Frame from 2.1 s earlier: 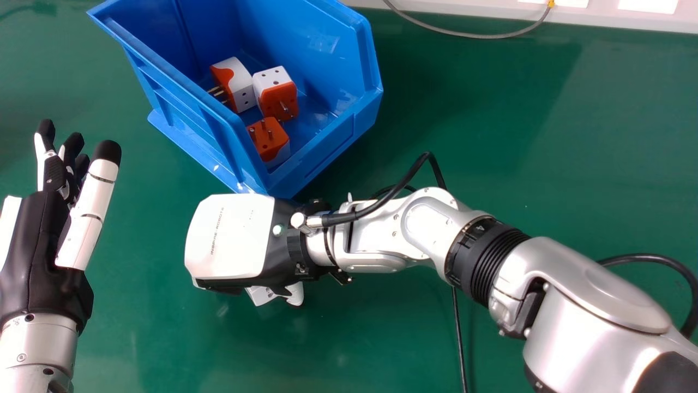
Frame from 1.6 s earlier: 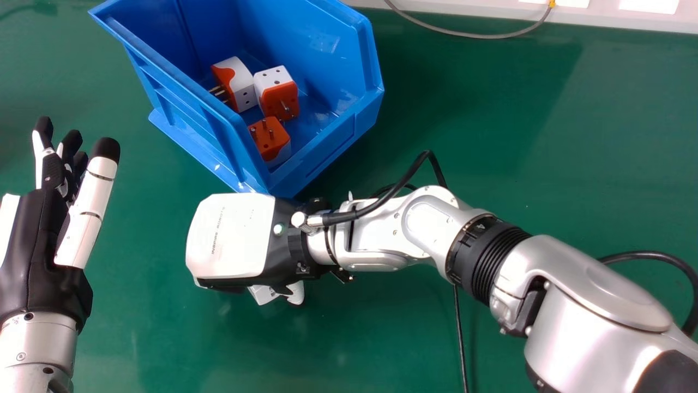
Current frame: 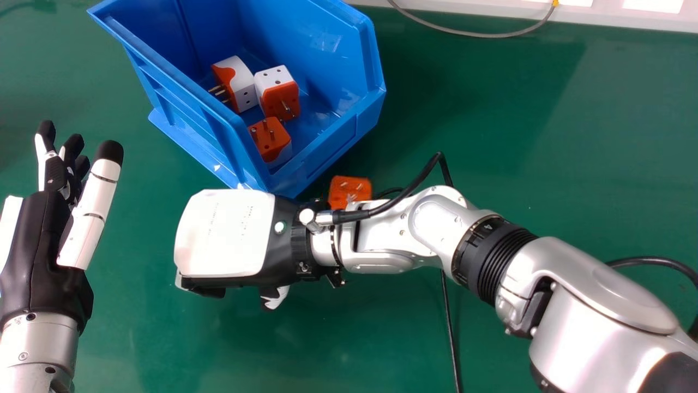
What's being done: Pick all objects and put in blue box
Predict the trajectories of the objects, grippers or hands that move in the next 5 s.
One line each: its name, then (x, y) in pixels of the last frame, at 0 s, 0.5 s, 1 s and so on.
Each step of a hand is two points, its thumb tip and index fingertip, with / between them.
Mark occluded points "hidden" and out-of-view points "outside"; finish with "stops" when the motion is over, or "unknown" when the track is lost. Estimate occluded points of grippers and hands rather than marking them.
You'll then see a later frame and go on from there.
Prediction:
orange and white plug adapter: (350, 202) (368, 205) (368, 205) (368, 205) (368, 205) hidden (368, 205) stops
right robot hand: (267, 306)/(219, 294) (251, 317)/(201, 301) (262, 321)/(216, 298) (263, 336)/(184, 270) (272, 350)/(189, 239) (340, 325)/(277, 199) (391, 254)/(388, 114) (382, 237)/(414, 116) (356, 237)/(390, 130) (351, 239)/(377, 141) (347, 241)/(364, 152)

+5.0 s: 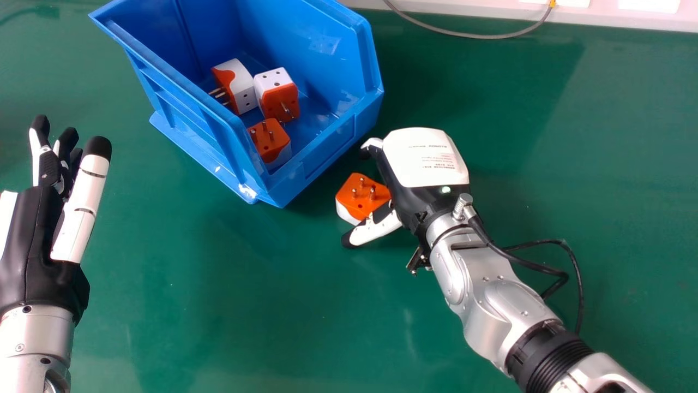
orange and white plug adapter: (364, 202) (367, 200) (369, 198) (372, 195) (372, 195) (374, 195) (375, 195) (378, 194) (392, 187) (411, 189) (411, 190)
right robot hand: (347, 241)/(364, 152) (354, 232)/(365, 153) (362, 222)/(366, 154) (370, 213)/(366, 155) (375, 210)/(373, 156) (380, 213)/(381, 158) (381, 221)/(384, 166) (387, 241)/(387, 169) (378, 253)/(389, 150) (376, 250)/(382, 144) (395, 247)/(383, 160)

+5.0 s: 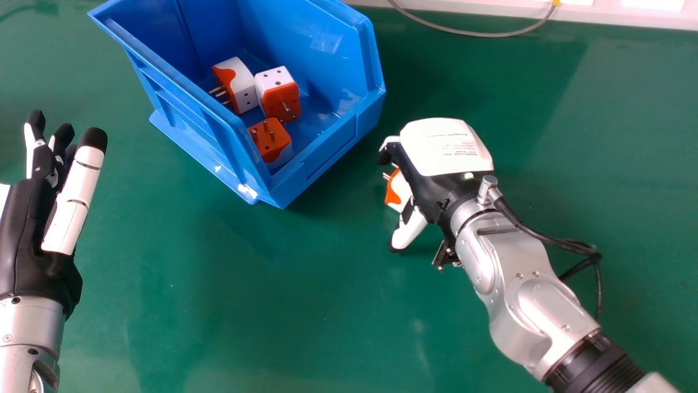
orange and white plug adapter: (411, 190) (409, 196) (407, 193) (408, 182) (402, 150) (316, 80) (261, 56) (219, 46) (223, 56) (226, 67) (229, 75)
left robot hand: (96, 134)/(36, 116) (96, 136)/(36, 117) (96, 139)/(36, 119) (96, 145)/(35, 126) (95, 147)/(33, 126) (97, 150)/(34, 129) (100, 153)/(37, 129) stops
right robot hand: (395, 247)/(383, 160) (399, 230)/(389, 169) (402, 228)/(388, 171) (408, 219)/(390, 159) (400, 187)/(388, 121) (315, 121)/(300, 40) (270, 91)/(250, 15) (240, 73)/(214, 7) (245, 81)/(224, 7) (250, 90)/(234, 8) (253, 94)/(245, 7)

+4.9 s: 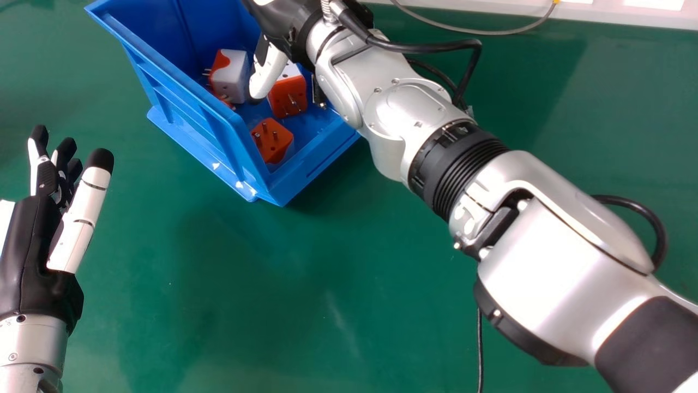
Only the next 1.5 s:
left robot hand: (101, 155)/(40, 131) (104, 157)/(44, 134) (104, 165)/(43, 142) (91, 198)/(22, 169)
right robot hand: (254, 96)/(242, 9) (250, 86)/(256, 0) (356, 138)/(365, 0) (438, 188)/(510, 44)

